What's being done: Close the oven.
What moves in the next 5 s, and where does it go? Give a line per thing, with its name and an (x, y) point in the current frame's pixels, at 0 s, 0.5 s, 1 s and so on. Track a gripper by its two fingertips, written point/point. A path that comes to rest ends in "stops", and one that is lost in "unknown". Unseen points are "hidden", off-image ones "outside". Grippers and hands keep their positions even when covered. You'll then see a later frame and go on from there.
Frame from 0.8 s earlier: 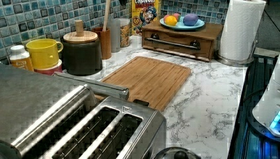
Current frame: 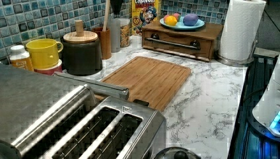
black robot gripper: (115, 15)/(118, 14) (110, 31)/(113, 30) (105, 48)/(108, 47) (100, 65)/(103, 63) (96, 73)/(99, 71) (93, 80)/(96, 78) (91, 81)/(95, 79) (91, 82)/(94, 80) (90, 82)/(94, 80) (92, 82)/(95, 80) (90, 78)/(93, 77)

